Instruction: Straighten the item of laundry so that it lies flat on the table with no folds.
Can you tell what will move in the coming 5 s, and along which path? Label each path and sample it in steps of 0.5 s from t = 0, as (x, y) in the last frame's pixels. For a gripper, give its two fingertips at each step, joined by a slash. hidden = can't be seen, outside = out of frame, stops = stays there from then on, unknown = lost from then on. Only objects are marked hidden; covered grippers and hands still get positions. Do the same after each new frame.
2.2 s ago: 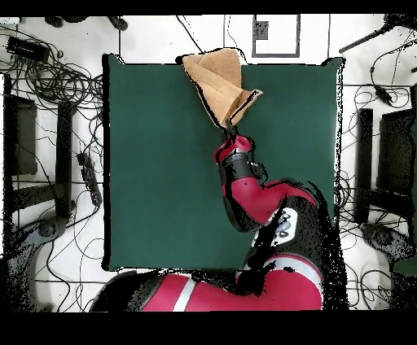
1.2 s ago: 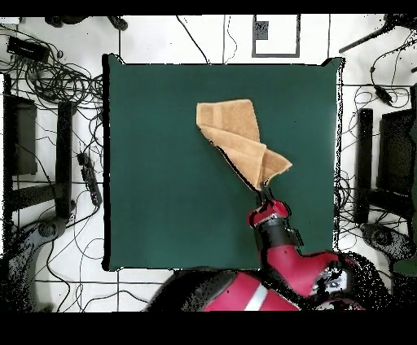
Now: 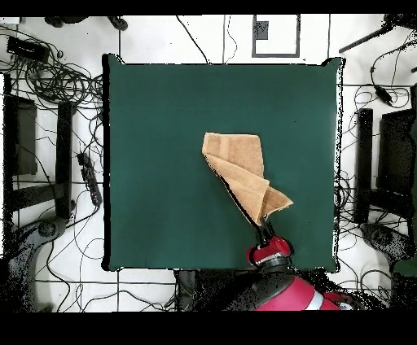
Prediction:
gripper: (258, 221)/(258, 221) (255, 225)/(266, 219) (250, 226)/(261, 220) (233, 222)/(241, 214) (226, 225)/(234, 214) (224, 207)/(235, 198) (221, 202)/(233, 194) (219, 204)/(230, 195) stops

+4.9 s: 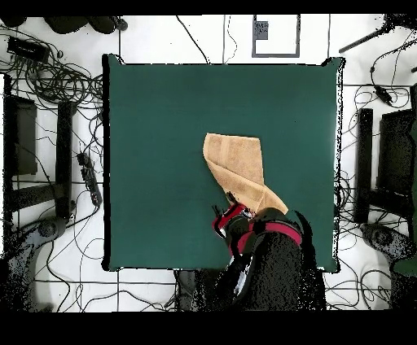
gripper: (217, 205)/(227, 196) (218, 203)/(228, 195) (220, 203)/(230, 195) (228, 202)/(239, 194) (237, 197)/(248, 190) (243, 191)/(255, 184) (247, 188)/(260, 183) (246, 190)/(258, 185) (248, 189)/(260, 184) (253, 188)/(265, 184) (255, 189)/(267, 184)

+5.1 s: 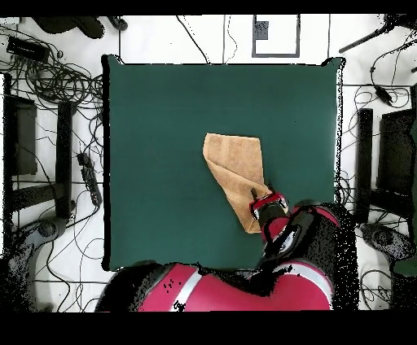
gripper: (255, 190)/(266, 185) (253, 191)/(264, 186) (254, 192)/(265, 186) (253, 196)/(262, 189) (251, 199)/(259, 190) (252, 198)/(260, 190) (255, 198)/(257, 195) (256, 196)/(256, 196) (256, 196)/(256, 196) (248, 198)/(248, 198) (236, 208)/(236, 208)

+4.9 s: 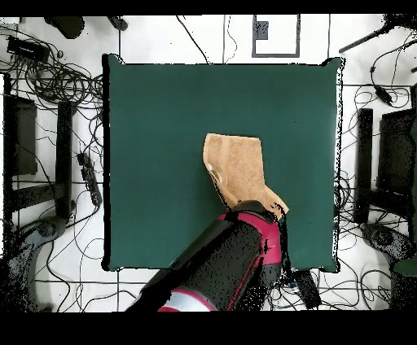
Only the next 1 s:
gripper: (238, 206)/(238, 206) (227, 215)/(227, 215) (217, 222)/(217, 222)

